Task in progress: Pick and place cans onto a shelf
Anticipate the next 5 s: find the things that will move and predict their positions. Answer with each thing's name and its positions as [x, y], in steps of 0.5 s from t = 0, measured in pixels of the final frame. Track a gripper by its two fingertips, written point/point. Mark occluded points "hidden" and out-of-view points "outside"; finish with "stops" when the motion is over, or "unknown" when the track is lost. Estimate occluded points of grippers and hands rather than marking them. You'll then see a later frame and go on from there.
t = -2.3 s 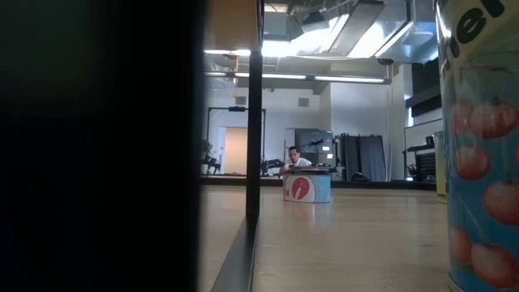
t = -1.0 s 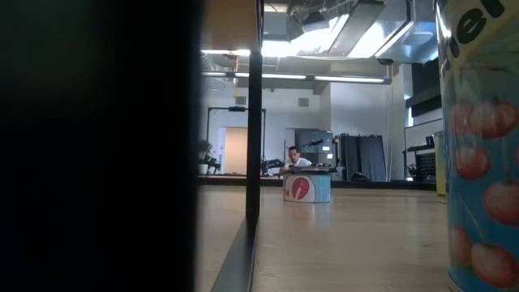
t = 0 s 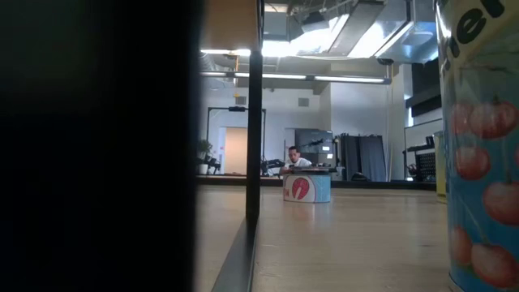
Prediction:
robot's right gripper: outside outside outside outside outside outside outside outside [358, 30]/[357, 31] [336, 77]/[330, 79] [329, 125]/[318, 126]

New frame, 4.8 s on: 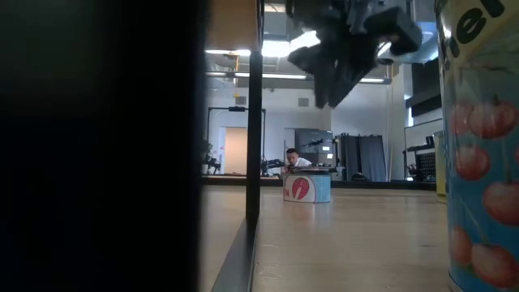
short blue fish can: [307, 188] [307, 188] [307, 188] [300, 171] [281, 120] [260, 62] hidden hidden hidden hidden hidden
robot's right gripper: [331, 103]/[320, 105] [336, 156]/[322, 154] [333, 178]/[319, 174] [321, 190]/[319, 190] [300, 122]/[300, 122] [253, 20]/[253, 20] outside outside outside outside outside

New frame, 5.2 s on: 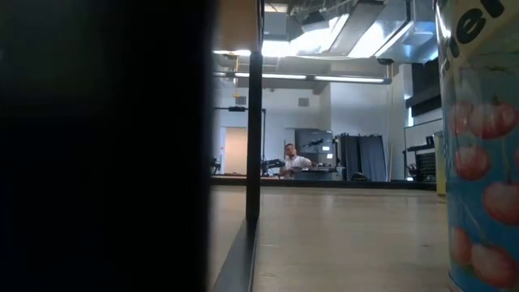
robot's right gripper: outside outside outside outside outside outside outside outside outside [433, 19]/[432, 22] [472, 103]/[471, 104]

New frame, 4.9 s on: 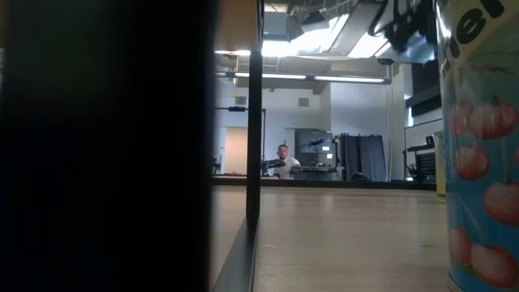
yellow carrot can: [461, 166] [461, 166] [455, 166] [426, 124] hidden hidden hidden hidden hidden hidden hidden
robot's right gripper: [470, 89]/[469, 90] [480, 126]/[477, 128] [478, 141]/[477, 141] [437, 104]/[437, 104] [369, 16]/[369, 16] outside outside outside outside outside outside

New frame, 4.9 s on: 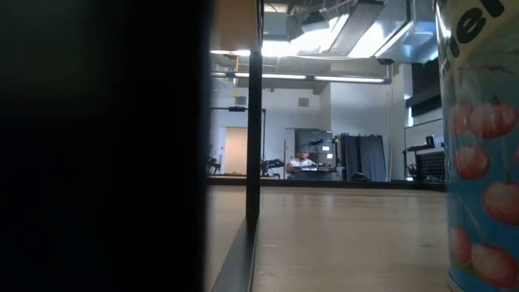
yellow carrot can: hidden [252, 53] [287, 120] [304, 152] [310, 164] stops
robot's left gripper: outside outside outside outside outside outside outside [299, 41]/[293, 37] [315, 90]/[311, 88] [310, 120]/[307, 120] [310, 120]/[307, 120]
robot's right gripper: outside outside [300, 86]/[300, 86] [321, 128]/[321, 128] [311, 113]/[309, 115] [292, 20]/[290, 24] outside outside outside stops

